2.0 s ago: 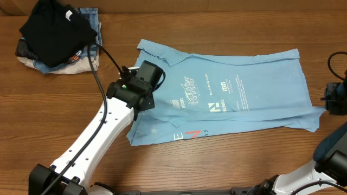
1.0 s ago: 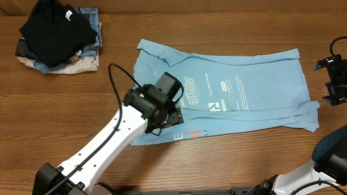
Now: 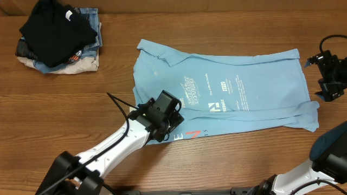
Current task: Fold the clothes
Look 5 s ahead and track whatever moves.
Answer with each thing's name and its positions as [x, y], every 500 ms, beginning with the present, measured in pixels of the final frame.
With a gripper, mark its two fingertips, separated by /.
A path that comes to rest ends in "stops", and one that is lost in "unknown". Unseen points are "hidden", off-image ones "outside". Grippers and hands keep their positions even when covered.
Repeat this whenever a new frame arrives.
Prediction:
robot's left gripper: [165, 130]/[178, 117] [170, 125]/[181, 115] [167, 129]/[177, 120] [159, 131]/[170, 122] [161, 128]/[173, 118] [163, 131]/[173, 122] [164, 129]/[172, 122] [163, 130]/[172, 123] [166, 128]/[170, 125] [168, 125]/[168, 125] [170, 117]/[170, 117]

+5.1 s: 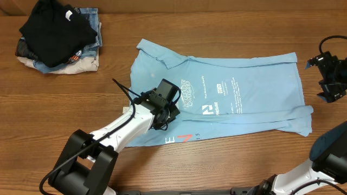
robot's left gripper: [169, 115]/[169, 115] [168, 100]/[169, 100] [172, 94]/[173, 94] [166, 98]/[181, 93] [160, 58]/[186, 51] [167, 66]/[188, 58] [166, 67]/[185, 59] [164, 66]/[183, 58] [163, 67]/[182, 59] [164, 62]/[182, 55] [170, 59]/[176, 57]
robot's right gripper: [305, 69]/[319, 94] [305, 69]/[318, 94] [306, 69]/[319, 94] [306, 69]/[319, 94] [306, 46]/[318, 69] [284, 51]/[298, 69] [283, 54]/[298, 71] [283, 55]/[300, 72] [283, 55]/[299, 73] [284, 57]/[301, 74] [288, 53]/[305, 70]

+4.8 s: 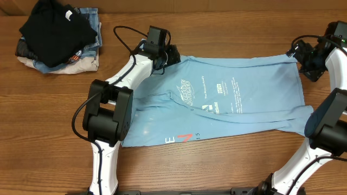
light blue t-shirt: [213, 97] [213, 97] [213, 97] [213, 97] [213, 97] [213, 97] [213, 97] [213, 98] [212, 101] [211, 103] [211, 105]
robot's left gripper: [168, 60]/[179, 55] [172, 59]/[174, 58] [171, 60]/[173, 59] [171, 60]/[173, 60] [171, 60]/[173, 60] [172, 60]/[173, 60] [170, 63]/[170, 63] [162, 62]/[162, 62] [155, 79]/[155, 79] [151, 93]/[151, 93] [147, 102]/[150, 101]
robot's right gripper: [287, 55]/[304, 72] [290, 50]/[305, 66] [283, 54]/[294, 68] [281, 53]/[291, 67] [283, 51]/[291, 64] [287, 57]/[288, 58] [292, 61]/[292, 61] [294, 62]/[294, 62] [296, 69]/[296, 69] [299, 70]/[299, 71] [300, 76]/[300, 76]

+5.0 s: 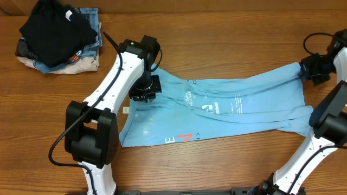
robot's left gripper: [147, 102]/[150, 101] [144, 103]/[151, 101] [135, 99]/[160, 94] [134, 80]/[157, 76] [136, 80]/[155, 80] [144, 79]/[153, 79] [145, 84]/[145, 84] [145, 90]/[145, 90] [149, 85]/[149, 85] [150, 93]/[150, 93] [136, 95]/[150, 94]
robot's right gripper: [300, 76]/[300, 76] [301, 83]/[301, 83] [298, 79]/[311, 100] [302, 71]/[316, 94] [290, 70]/[306, 91] stops

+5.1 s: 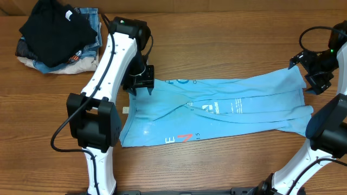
robot's left gripper: [138, 95]/[152, 94] [159, 93]/[171, 93] [157, 102]/[173, 101] [157, 105]/[174, 104] [157, 105]/[177, 103] stops
robot's right gripper: [289, 70]/[306, 91] [290, 67]/[307, 88] [288, 73]/[305, 93] [285, 73]/[300, 93] [285, 77]/[297, 94] [290, 77]/[297, 89] [292, 82]/[298, 93] [292, 84]/[298, 95] [293, 84]/[297, 92] stops

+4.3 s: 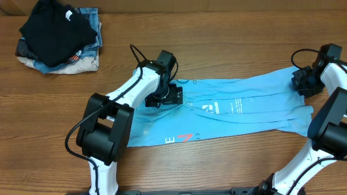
light blue t-shirt: [213, 108] [213, 108] [213, 108] [213, 108] [213, 108] [211, 109] [204, 111] [197, 113] [191, 114] stops
robot's left gripper: [157, 105]/[179, 103] [157, 105]/[179, 103] [157, 105]/[179, 103] [157, 105]/[179, 103] [157, 105]/[179, 103] [157, 105]/[178, 103] [144, 111]/[162, 108] [132, 114]/[150, 111] [126, 96]/[151, 93] [129, 101]/[154, 96] [140, 110]/[164, 107]
robot's right gripper: [294, 85]/[297, 90] [294, 85]/[297, 90] [294, 89]/[295, 91] [297, 90]/[297, 90] [300, 92]/[300, 92] [308, 96]/[308, 96] [314, 103]/[315, 104] [310, 101]/[314, 107] [299, 79]/[318, 99] [292, 82]/[310, 100] [290, 90]/[309, 108]

